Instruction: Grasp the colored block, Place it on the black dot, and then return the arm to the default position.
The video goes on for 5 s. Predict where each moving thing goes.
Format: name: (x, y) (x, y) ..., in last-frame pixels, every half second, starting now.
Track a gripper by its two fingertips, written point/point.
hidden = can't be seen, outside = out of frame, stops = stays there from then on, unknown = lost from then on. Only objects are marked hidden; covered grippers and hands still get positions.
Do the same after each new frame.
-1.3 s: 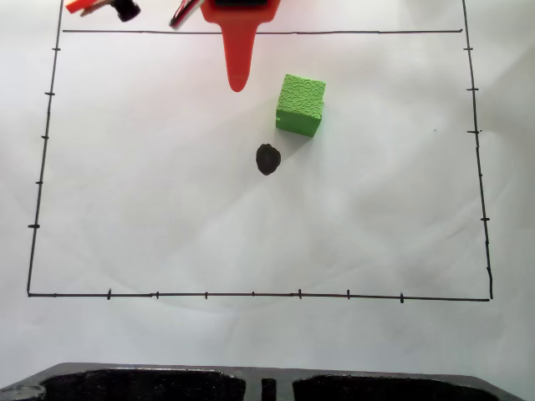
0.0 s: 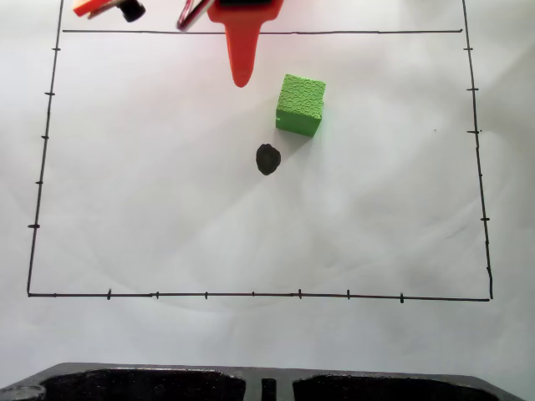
green block: (300, 105) (300, 105) (300, 105) (300, 105) (300, 105) (300, 105) (302, 102) (297, 109) (287, 123) (282, 135) (279, 140)
orange gripper: (241, 85)/(241, 81) (233, 51)/(233, 46) (256, 92)/(261, 61) (278, 134)/(288, 76) (286, 145)/(297, 86) (290, 149)/(301, 94) (298, 133)/(303, 93) (298, 134)/(296, 101) (292, 147)/(283, 114) (287, 160)/(277, 126) (284, 165)/(274, 132)

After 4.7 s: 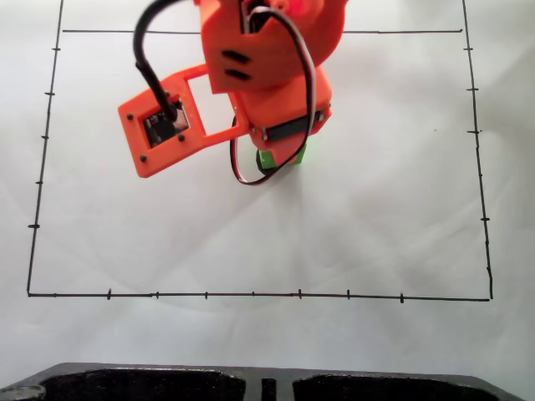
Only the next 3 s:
orange gripper: (285, 165)/(275, 131) (284, 166)/(274, 133) (298, 192)/(272, 129) (298, 158)/(265, 90) (268, 67)/(247, 30) (247, 73)/(244, 68) (247, 94)/(247, 89)

